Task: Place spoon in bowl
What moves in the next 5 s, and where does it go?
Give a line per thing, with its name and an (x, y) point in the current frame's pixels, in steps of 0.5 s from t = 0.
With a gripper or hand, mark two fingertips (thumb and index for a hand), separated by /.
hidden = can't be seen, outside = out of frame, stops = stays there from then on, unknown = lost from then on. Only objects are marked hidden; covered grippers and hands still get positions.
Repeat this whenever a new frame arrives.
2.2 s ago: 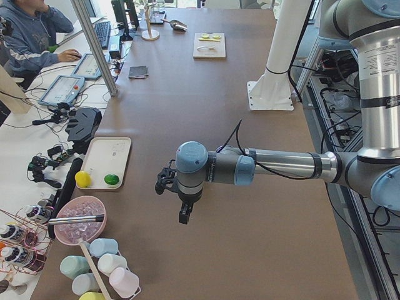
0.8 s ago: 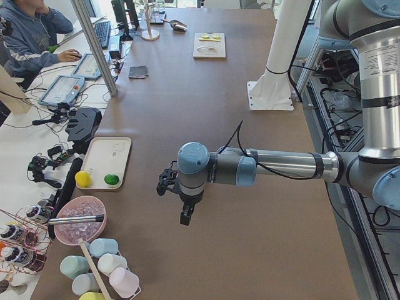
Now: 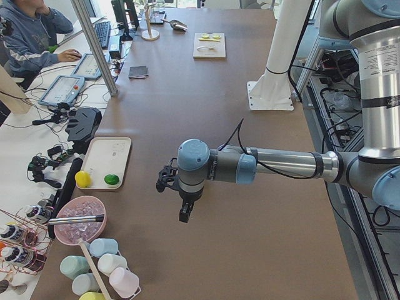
light green bowl: hidden hidden hidden hidden (193, 167) (193, 167) (193, 167) (191, 161) (187, 150) (184, 139) (185, 119)
robot's left gripper: (186, 219)/(193, 197) (184, 217)/(192, 195) (184, 216)/(192, 194) (181, 207)/(188, 186) (186, 190)/(189, 172) (189, 185)/(192, 169) (187, 185)/(189, 170) (189, 187)/(191, 173) (190, 178)/(191, 174) (187, 157)/(187, 156) (184, 126)/(184, 125)
robot's right gripper: (203, 7)/(202, 2) (203, 7)/(201, 3) (204, 8)/(202, 4) (203, 9)/(201, 5) (202, 16)/(201, 11) (203, 17)/(201, 13) (203, 17)/(202, 13) (203, 17)/(202, 13) (203, 17)/(202, 13) (202, 21)/(202, 16) (203, 30)/(202, 25)

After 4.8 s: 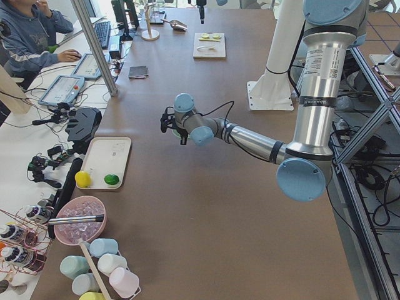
light green bowl: (182, 130) (188, 107) (193, 91) (196, 87) (199, 85) (200, 87) (201, 88) hidden hidden (201, 88) (201, 88)
white spoon: (206, 47) (206, 47) (206, 47) (206, 47) (206, 47) (206, 47) (206, 47) (201, 50) (200, 60) (201, 73) (199, 79)
robot's left gripper: (184, 141)/(185, 140) (189, 114)/(189, 113) (196, 98)/(196, 98) (199, 95)/(199, 95) (201, 95)/(200, 94) (202, 95)/(201, 94) (201, 97)/(200, 88) (192, 110)/(192, 99) (174, 137)/(178, 125) (169, 150)/(174, 136) (171, 151)/(176, 137)
robot's right gripper: (202, 25)/(202, 20) (203, 35)/(202, 30) (205, 43)/(204, 38) (203, 48)/(202, 43) (203, 49)/(202, 45) (203, 49)/(203, 48) (204, 49)/(203, 48) (198, 50)/(198, 50) (195, 62)/(195, 61) (195, 74)/(195, 73) (192, 81)/(192, 80)

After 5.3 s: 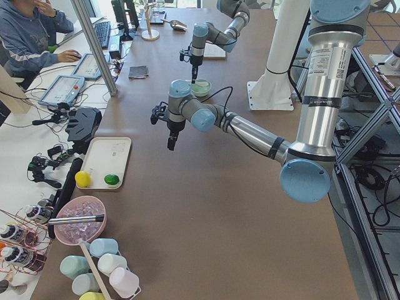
hand on the left: (38, 7)/(34, 1) (38, 7)/(34, 1) (38, 7)/(34, 1) (38, 7)/(34, 1) (38, 7)/(34, 1) (38, 7)/(34, 1) (38, 7)/(34, 1) (43, 8)/(41, 2) (53, 8)/(54, 4) (50, 11)/(51, 8) (47, 15)/(46, 12)
robot's left gripper: (171, 150)/(176, 136) (171, 149)/(176, 135) (167, 154)/(173, 139) (162, 181)/(172, 164) (182, 208)/(190, 187) (185, 213)/(192, 192) (185, 209)/(191, 188) (184, 209)/(191, 188) stops
robot's right gripper: (192, 83)/(192, 82) (192, 84)/(192, 81) (191, 70)/(191, 64) (193, 42)/(192, 37) (201, 23)/(199, 17) (204, 14)/(203, 8) stops

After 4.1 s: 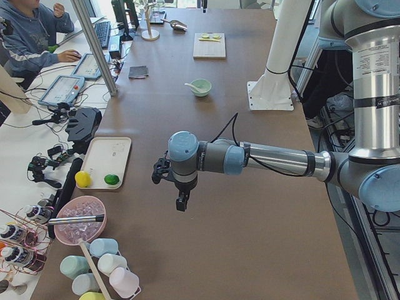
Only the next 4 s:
hand on the left: (54, 8)/(55, 4) (50, 12)/(50, 9) (46, 15)/(45, 13) (44, 20)/(42, 19) (46, 30)/(47, 30) (49, 40)/(52, 42) outside outside outside
hand on the right: (74, 54)/(81, 56) (74, 53)/(80, 54) (73, 53)/(79, 53) (70, 53)/(76, 52) (60, 53)/(66, 54) (51, 54)/(55, 55) stops

